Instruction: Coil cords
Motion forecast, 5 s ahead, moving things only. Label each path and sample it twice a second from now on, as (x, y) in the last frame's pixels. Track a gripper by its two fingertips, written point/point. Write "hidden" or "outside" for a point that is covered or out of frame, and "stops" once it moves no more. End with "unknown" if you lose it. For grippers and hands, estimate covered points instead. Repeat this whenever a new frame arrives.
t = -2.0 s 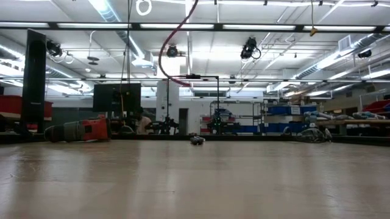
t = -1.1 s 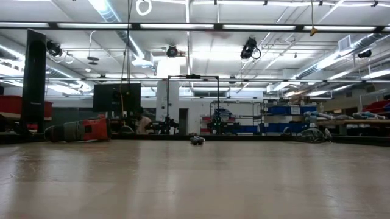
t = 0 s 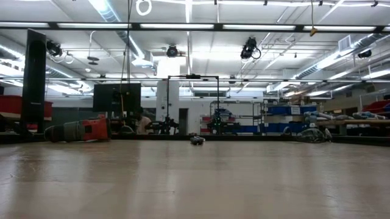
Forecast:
red cord: hidden hidden hidden hidden (177, 22) hidden hidden (224, 26) (220, 29) (208, 14) (219, 2)

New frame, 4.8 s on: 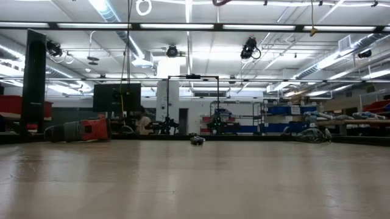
red cord: (219, 2) hidden hidden hidden hidden (241, 2) (242, 17) (243, 32) (235, 26) (231, 30) (229, 32)

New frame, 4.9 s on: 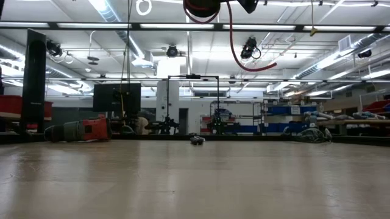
red cord: (229, 32) (230, 33) (231, 33) (231, 33) (231, 33) (230, 32) (229, 32) (229, 29) (245, 16) hidden hidden

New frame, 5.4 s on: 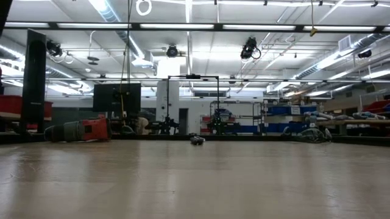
red cord: hidden hidden hidden hidden hidden hidden (250, 50) (231, 68) (220, 79) (218, 83) (215, 87)
black spool: hidden hidden hidden hidden hidden hidden (249, 40) (227, 61) (214, 73) (211, 76) (207, 79)
left gripper: outside outside outside outside outside outside (267, 23)/(266, 29) (249, 47)/(247, 53) (237, 61)/(235, 66) (231, 63)/(230, 68) (225, 65)/(225, 70)

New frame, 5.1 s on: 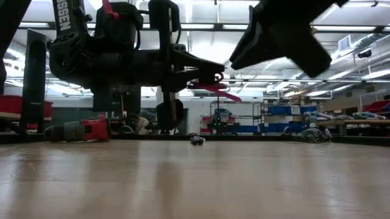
red cord: (214, 88) (217, 79) (218, 70) (218, 72) (217, 75) (206, 94) (194, 112) (194, 120) (197, 126) (199, 131) (196, 131)
black spool: (207, 80) (207, 71) (207, 63) (207, 66) (207, 71) (205, 79) (204, 87) (205, 107) (205, 126) (203, 135) (195, 135)
left gripper: (224, 66)/(224, 71) (223, 52)/(222, 58) (221, 38)/(221, 44) (221, 37)/(221, 46) (216, 37)/(215, 53) (189, 41)/(189, 58) (163, 44)/(164, 63) (155, 43)/(157, 61) stops
right gripper: (230, 60)/(233, 68) (225, 50)/(227, 59) (215, 43)/(216, 51) (216, 45)/(217, 52) (215, 49)/(215, 55) (212, 59)/(214, 65) (210, 70)/(212, 75) (208, 89)/(211, 94) (208, 109)/(211, 113) (207, 119)/(213, 124) (205, 112)/(213, 118)

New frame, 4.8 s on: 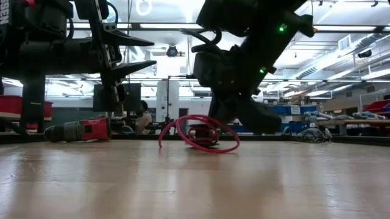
red cord: (200, 132) (186, 133) (181, 134) stops
black spool: (203, 136) (177, 139) (170, 141) stops
left gripper: (154, 44)/(157, 62) (154, 43)/(157, 61) (155, 31)/(158, 49) (155, 21)/(160, 39) outside outside outside (129, 51)/(129, 57) (134, 57)/(135, 63) (130, 63)/(130, 69) (121, 66)/(121, 71)
right gripper: (208, 120)/(216, 125) (203, 99)/(209, 107) outside outside outside outside outside (317, 44)/(320, 51) (318, 52)/(320, 57) (320, 68)/(321, 73) (321, 84)/(322, 88)

